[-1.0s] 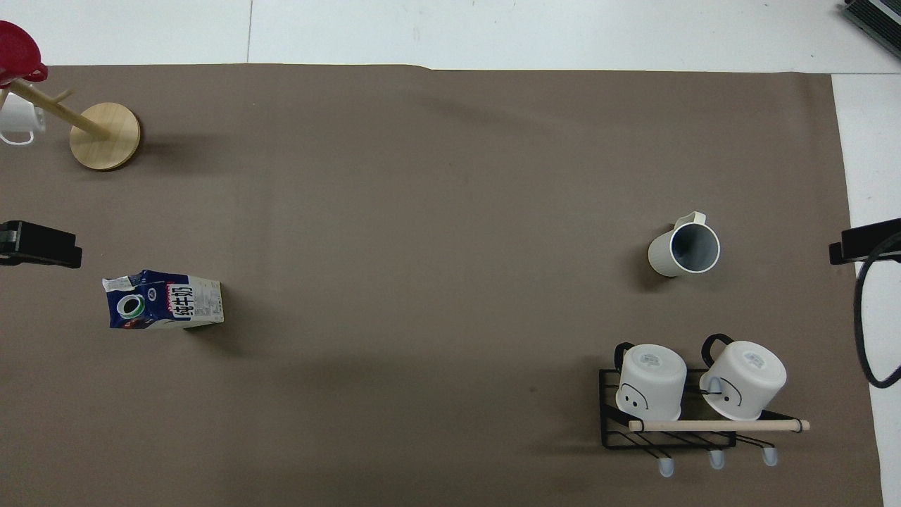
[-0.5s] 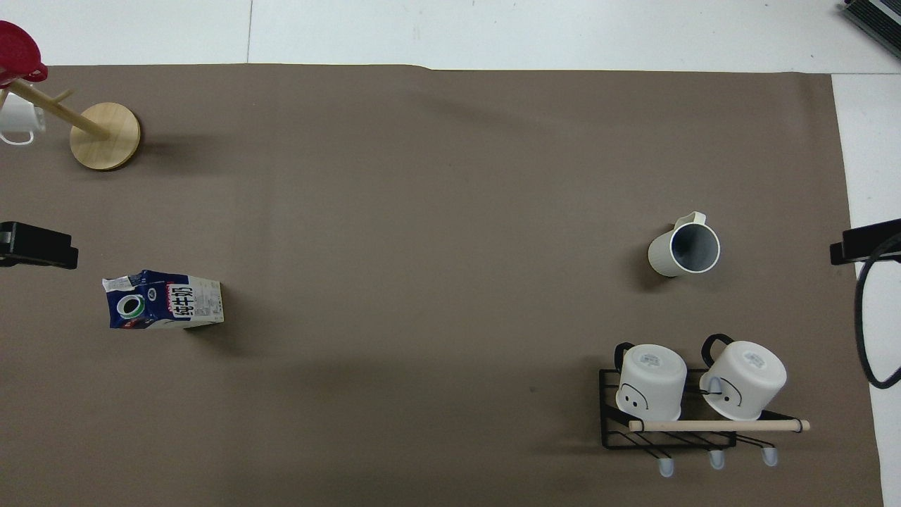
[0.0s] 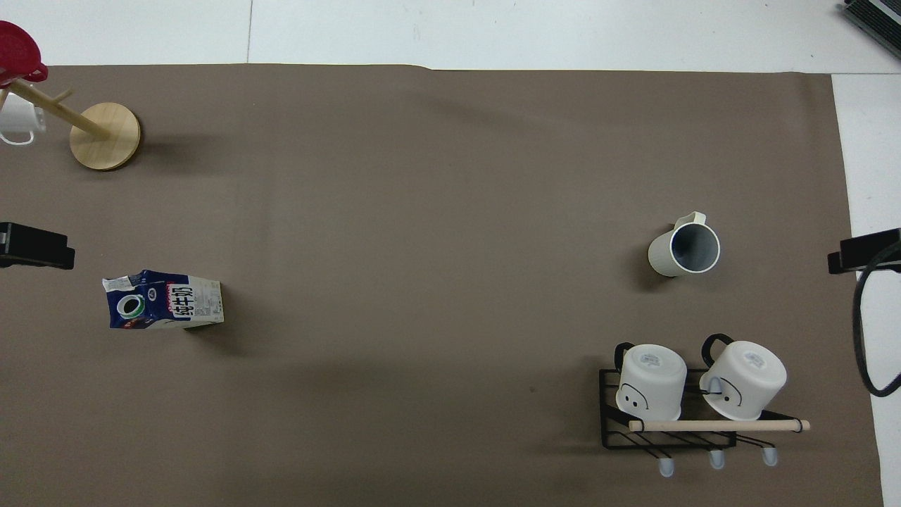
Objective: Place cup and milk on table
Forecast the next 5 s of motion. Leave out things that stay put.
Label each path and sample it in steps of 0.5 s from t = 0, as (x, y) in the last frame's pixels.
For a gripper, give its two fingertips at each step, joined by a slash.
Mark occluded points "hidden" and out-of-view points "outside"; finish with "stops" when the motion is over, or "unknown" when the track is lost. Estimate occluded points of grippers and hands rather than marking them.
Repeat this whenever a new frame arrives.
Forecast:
white cup with dark interior: (684, 248) (684, 248) (684, 248) (684, 248) (684, 248) (684, 248) (684, 248) (682, 245) (659, 241) (622, 245) hidden
robot's left gripper: (62, 257)/outside (79, 261)/outside (93, 263)/(7, 262) (124, 255)/(43, 253) (154, 237)/(80, 240) (127, 232)/(53, 239) (131, 243)/(59, 246) (139, 267)/(73, 267) (148, 270)/(84, 271) (161, 281)/(98, 280) (166, 291)/(111, 290)
robot's right gripper: outside/(837, 263) outside/(836, 261) (862, 240)/(788, 239) (768, 234)/(704, 237) (706, 231)/(651, 237) (689, 241)/(637, 248) (677, 248)/(640, 254) (659, 249)/(657, 249) (645, 237)/(643, 237) (580, 243)/(578, 243) (498, 249)/(496, 249)

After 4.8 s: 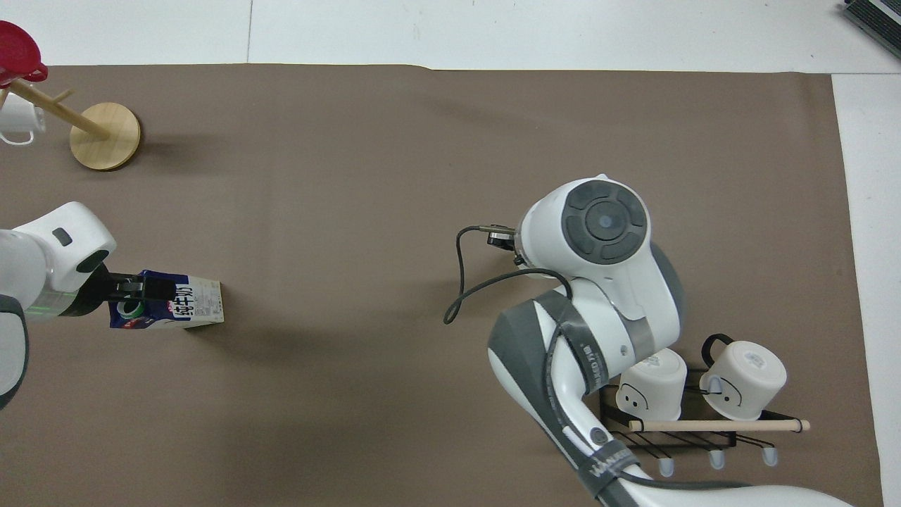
blue and white milk carton: (163, 300) (154, 290) (149, 282) (192, 282) (235, 286) (298, 287) (357, 283) (381, 279) stops
robot's left gripper: (169, 290)/(109, 290) (156, 291)/(127, 290) (134, 271)/(105, 272) (187, 271)/(158, 274) (233, 274)/(206, 279) (291, 276)/(264, 281) (364, 271)/(339, 276) (381, 270)/(354, 275) (375, 267)/(312, 278) (259, 266)/(188, 270) (132, 246)/(45, 239)
robot's right gripper: (522, 246)/(520, 246) (451, 250)/(449, 249) (436, 258)/(434, 258) (441, 261)/(428, 258) (487, 241)/(435, 226) (587, 223)/(526, 209) (705, 222)/(638, 213) (787, 219)/(718, 212) (875, 237)/(799, 228) outside/(846, 248) outside/(840, 253)

